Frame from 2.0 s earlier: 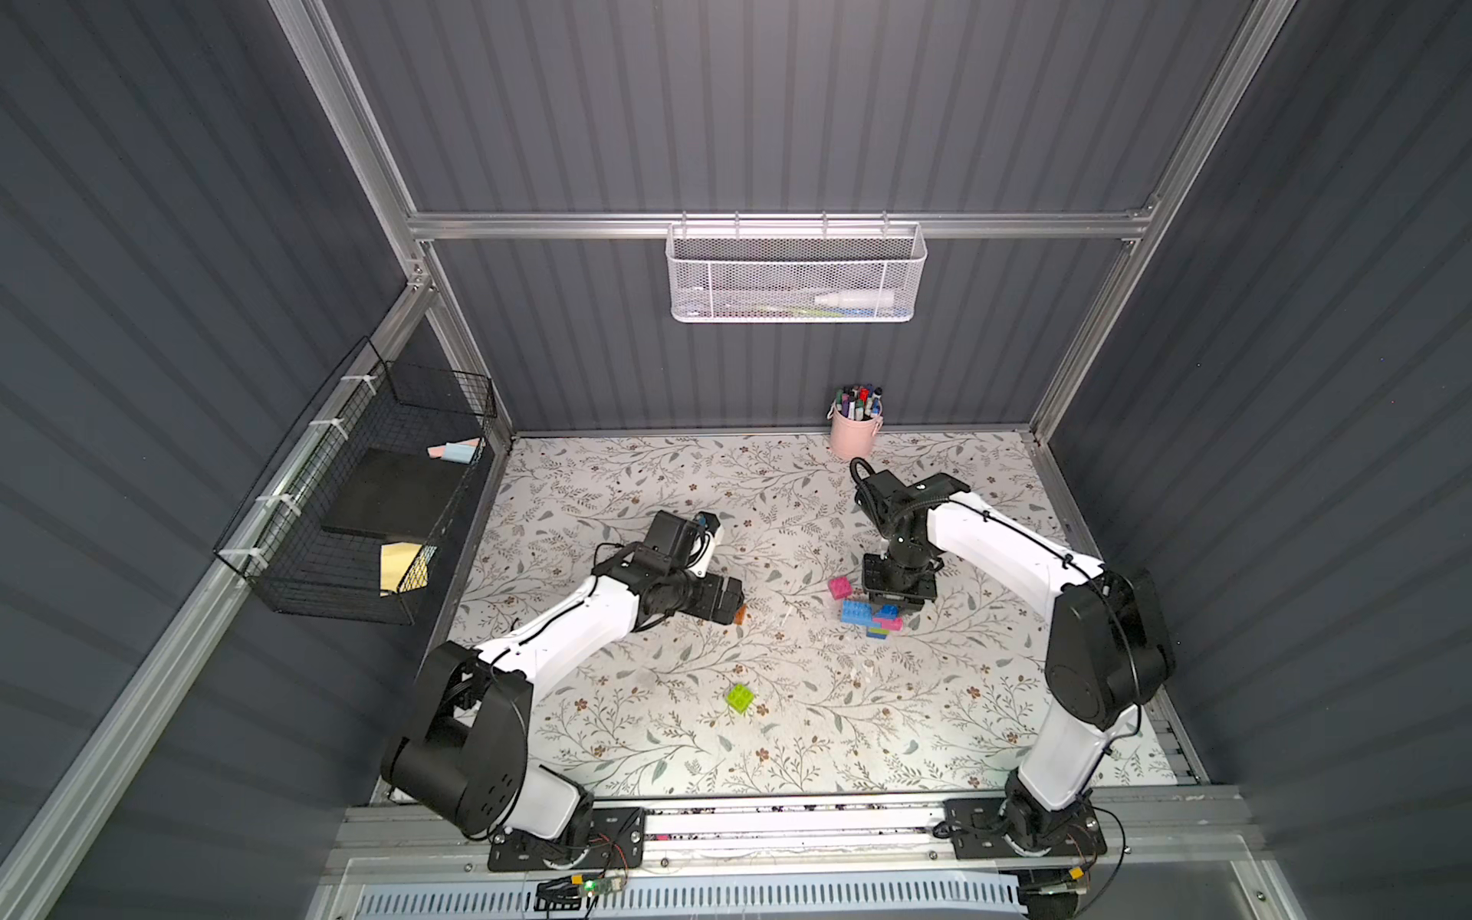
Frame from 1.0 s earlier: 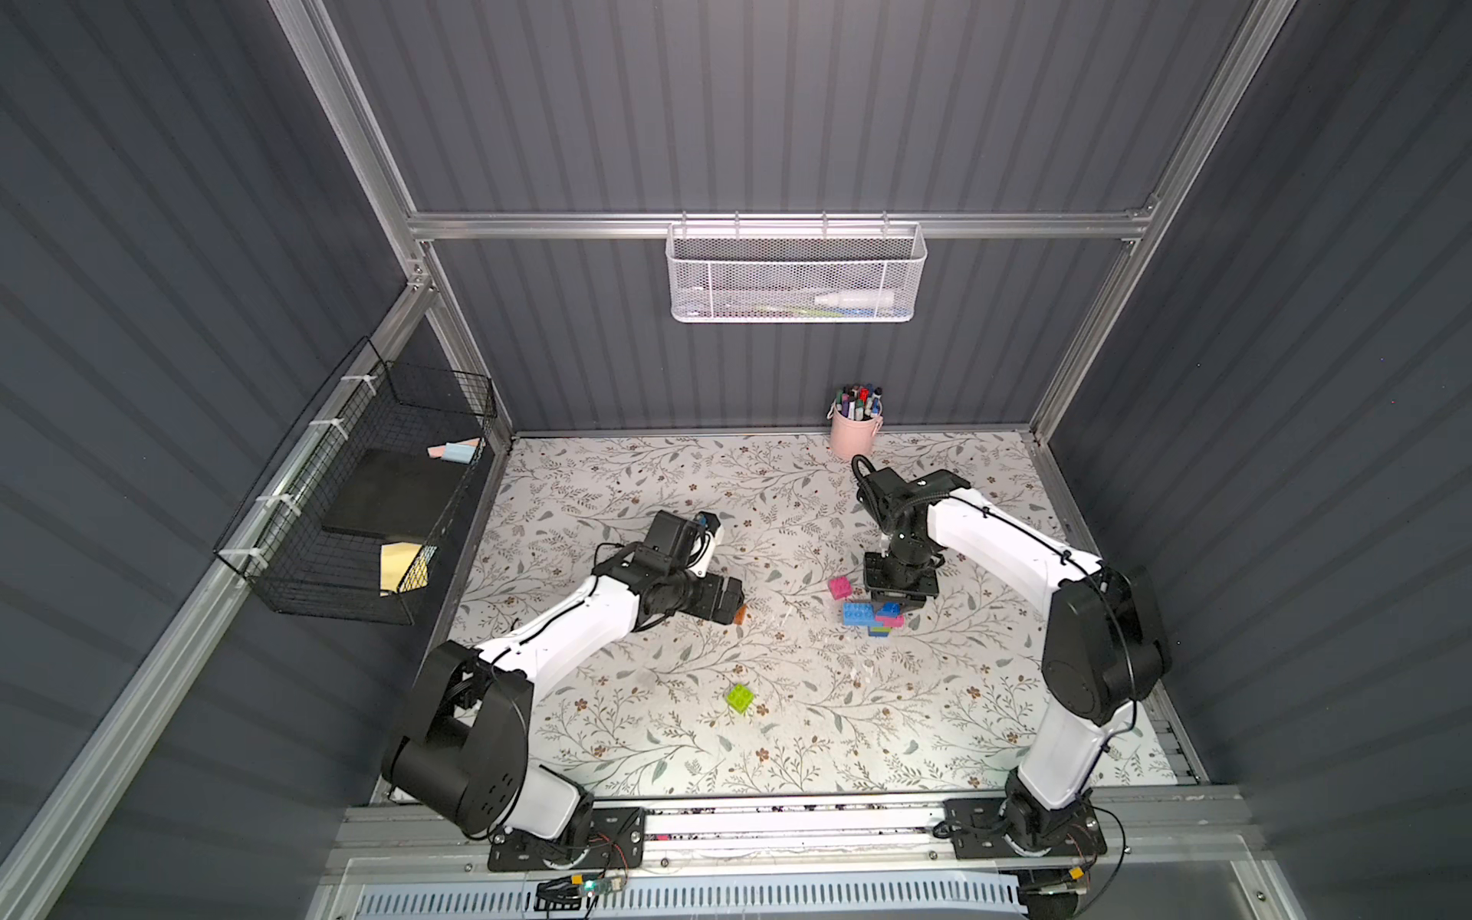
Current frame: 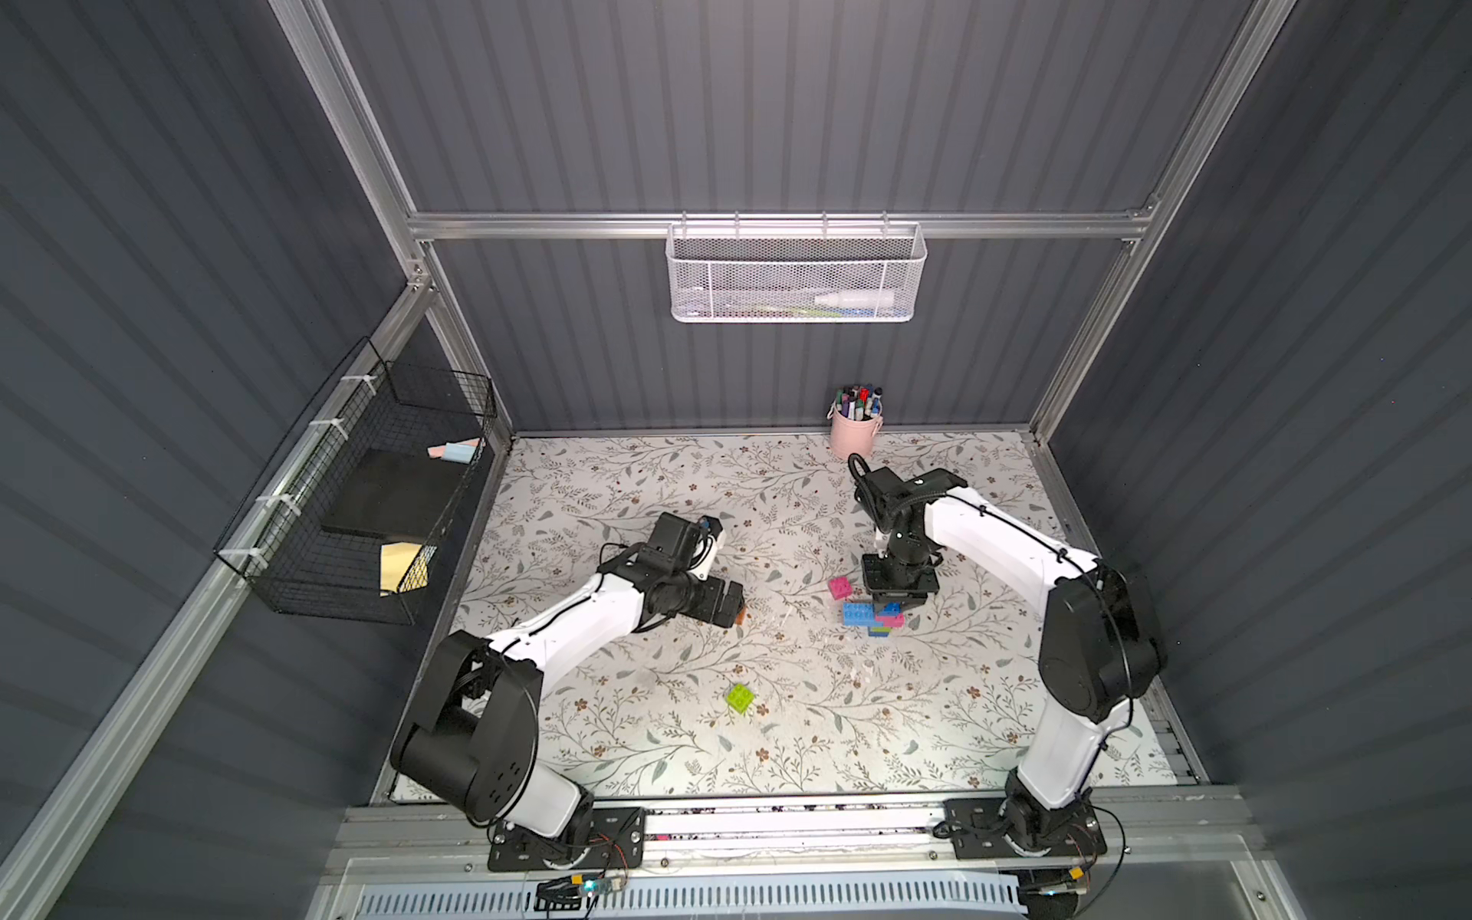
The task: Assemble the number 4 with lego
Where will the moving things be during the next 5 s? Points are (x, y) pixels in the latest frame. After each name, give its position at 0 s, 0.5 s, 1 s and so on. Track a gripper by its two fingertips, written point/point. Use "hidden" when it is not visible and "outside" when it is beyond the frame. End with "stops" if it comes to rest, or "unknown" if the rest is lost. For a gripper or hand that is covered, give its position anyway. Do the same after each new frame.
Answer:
robot's right gripper: (876, 612)/(895, 612) (876, 612)/(896, 613) (877, 612)/(896, 611) (877, 611)/(896, 612) (877, 612)/(897, 612) (874, 611)/(904, 611) (871, 602)/(903, 603) (871, 589)/(907, 591) (853, 549)/(899, 548) (815, 568)/(853, 561) (820, 580)/(853, 571)

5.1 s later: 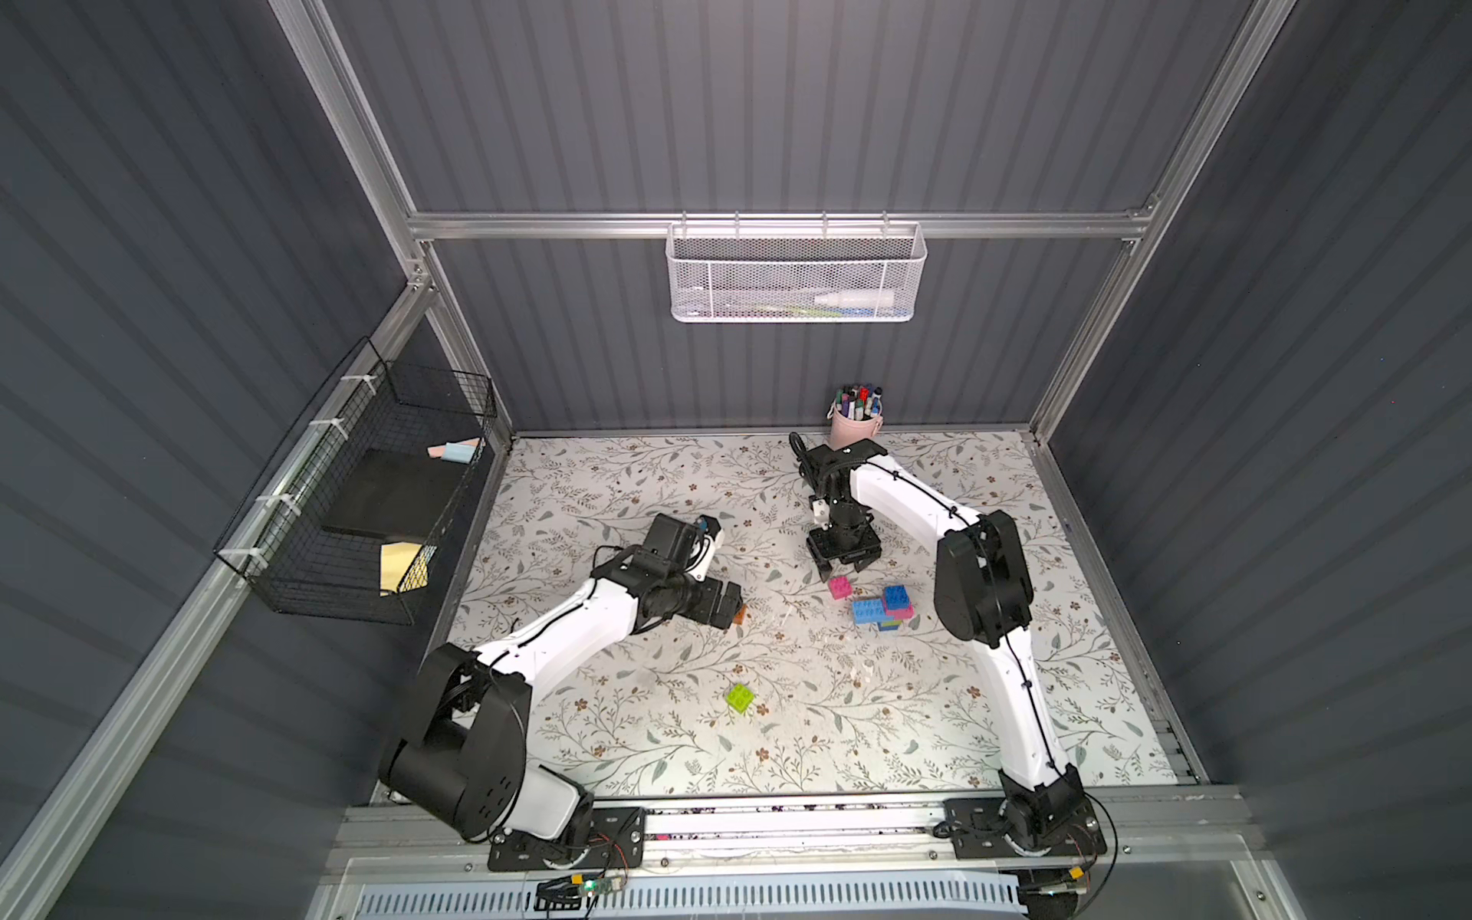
pink lego brick: (839, 586) (842, 589) (842, 589) (842, 589) (842, 589) (844, 587) (854, 571) (886, 557) (902, 581) stops
robot's right gripper: (821, 581)/(853, 571) (825, 596)/(853, 587) (827, 596)/(851, 588) (824, 591)/(848, 584) (826, 591)/(849, 584) (829, 588)/(846, 583) (826, 552)/(843, 547) (871, 554)/(890, 550) (891, 579)/(911, 576) stops

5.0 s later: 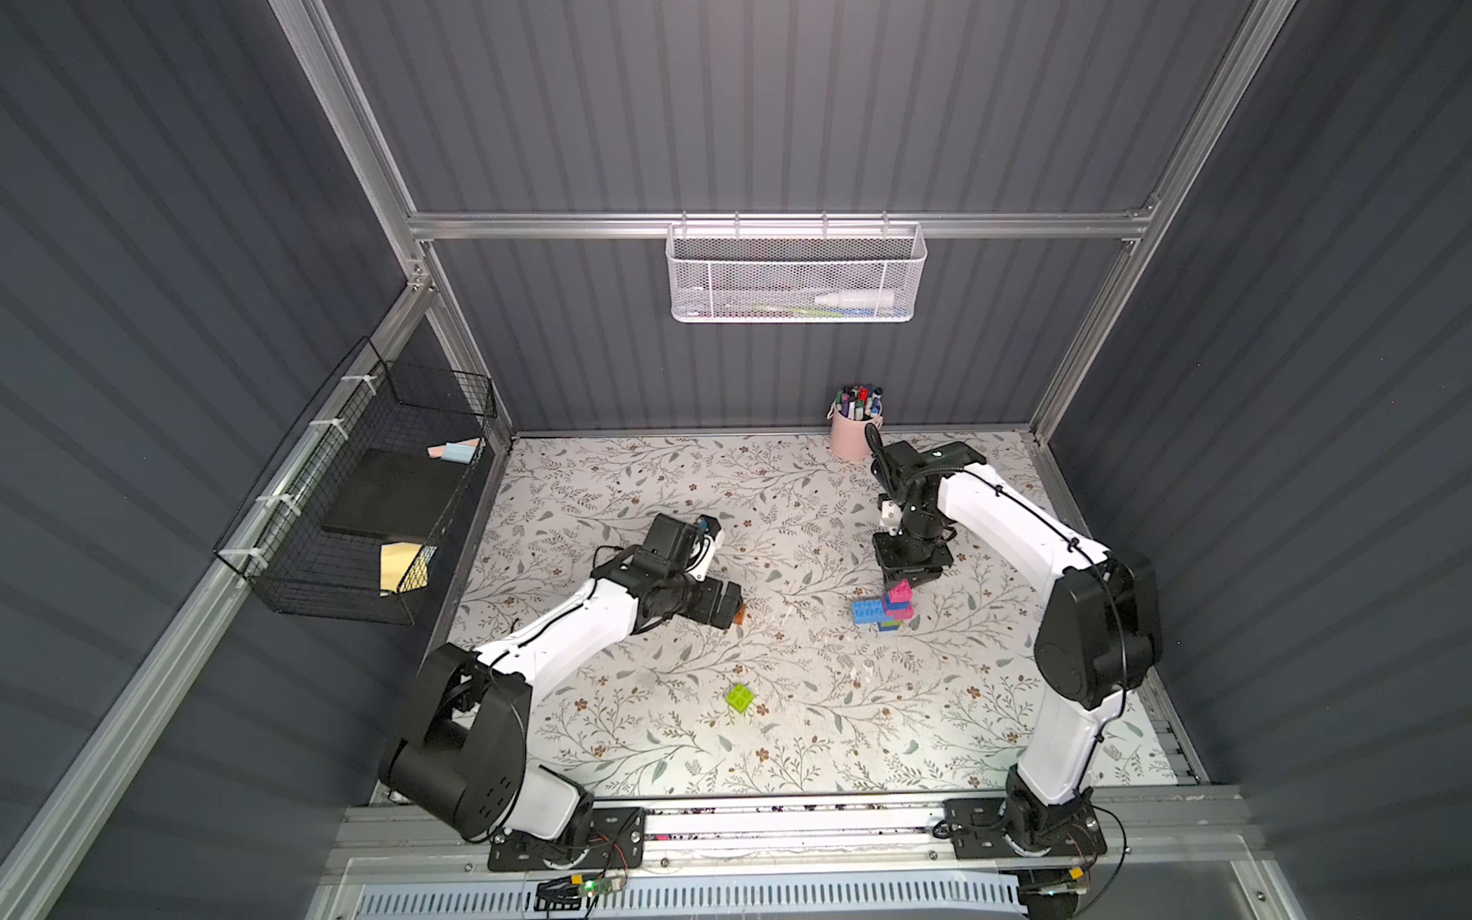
robot's left gripper: (690, 587)/(739, 604) (690, 587)/(739, 604) (690, 587)/(739, 604) (690, 587)/(739, 604) (690, 587)/(739, 604) (690, 587)/(739, 604) (689, 586)/(739, 602) (705, 593)/(745, 608) (717, 600)/(749, 612) stops
robot's right gripper: (885, 588)/(906, 587) (886, 589)/(906, 587) (885, 590)/(905, 588) (884, 585)/(903, 584) (882, 582)/(903, 581) (882, 602)/(911, 600) (875, 583)/(917, 580) (898, 568)/(943, 570) (903, 570)/(948, 573) (908, 576)/(951, 591) (897, 575)/(928, 607)

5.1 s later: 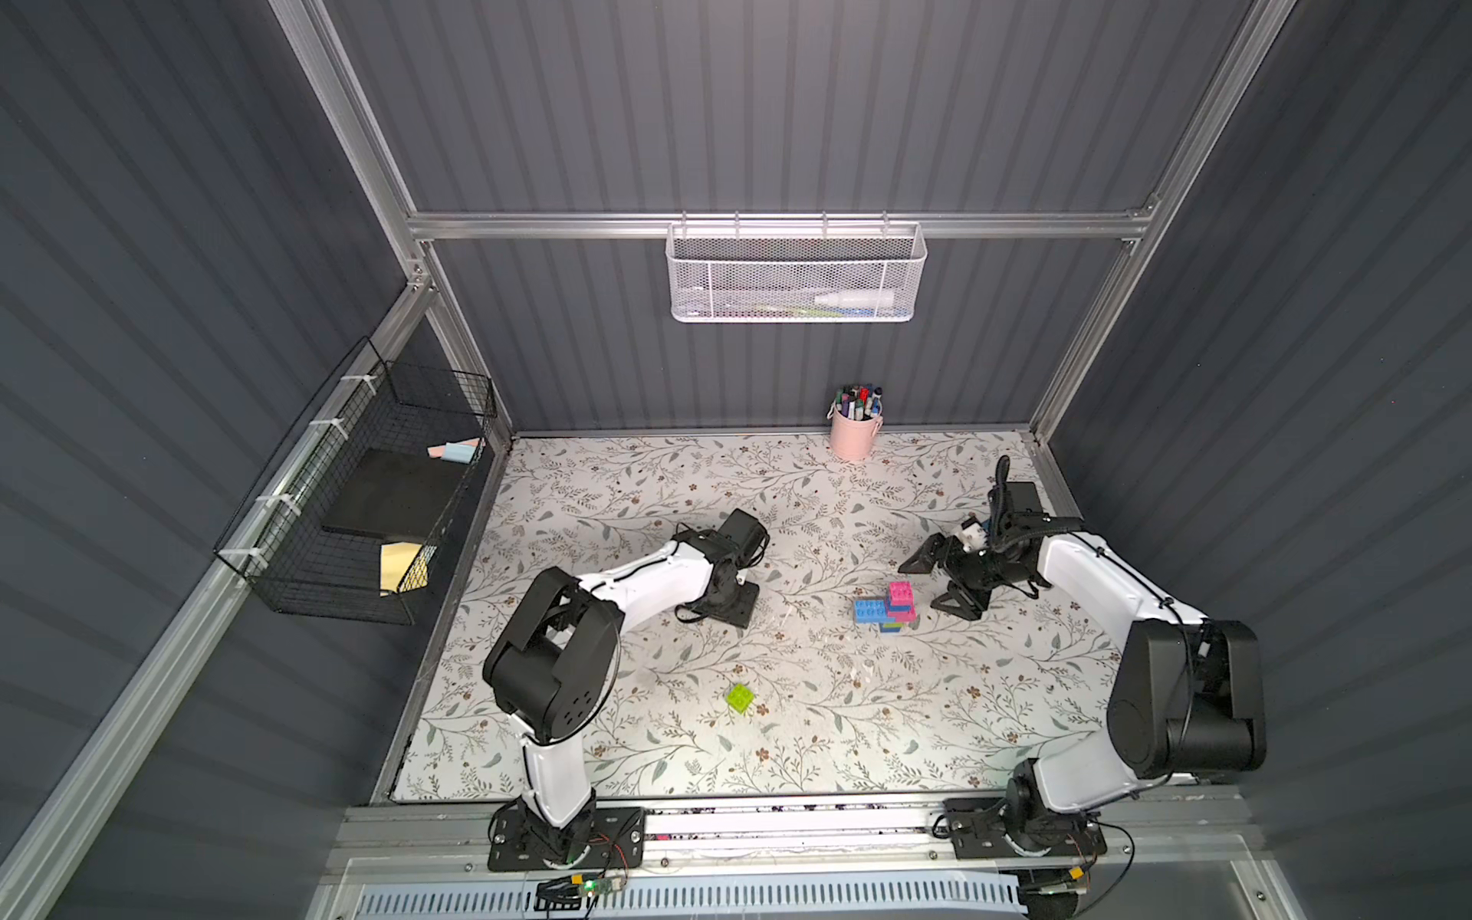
multicolored lego assembly: (886, 614) (886, 614) (886, 614) (872, 616) (855, 618) (845, 619) stops
dark blue lego brick: (899, 603) (899, 603) (899, 603) (887, 604) (871, 607) (860, 608) stops
pink lego brick: (899, 593) (899, 593) (899, 593) (886, 595) (869, 597) (858, 599) stops
robot's right gripper: (899, 570)/(929, 603) (891, 576)/(917, 614) (883, 579)/(904, 620) (871, 578)/(891, 620) (851, 580)/(871, 621) (838, 587)/(858, 628) (835, 592)/(857, 634) (852, 596)/(878, 639) (867, 596)/(893, 640) (869, 597)/(895, 642) (877, 589)/(906, 633)

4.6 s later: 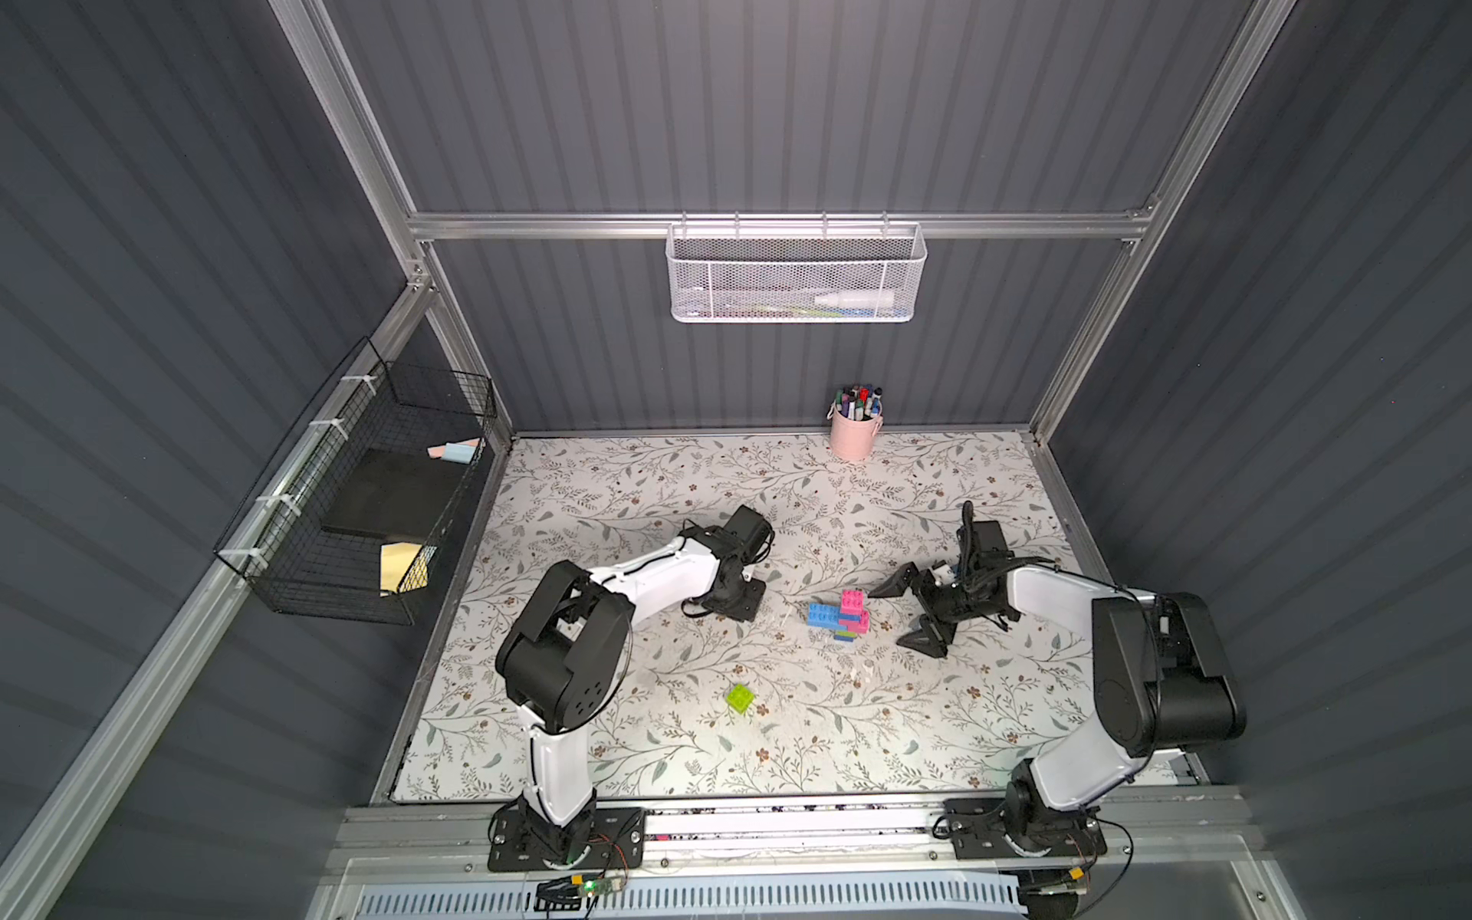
robot's left gripper: (733, 607)/(745, 611) (732, 607)/(744, 611) (749, 587)/(761, 590) (787, 574)/(800, 576) (810, 584)/(824, 588) (807, 598)/(821, 602) stops
robot's right gripper: (870, 596)/(896, 641) (882, 583)/(911, 624) (874, 578)/(901, 602) (867, 581)/(890, 595) (859, 591)/(879, 600) stops

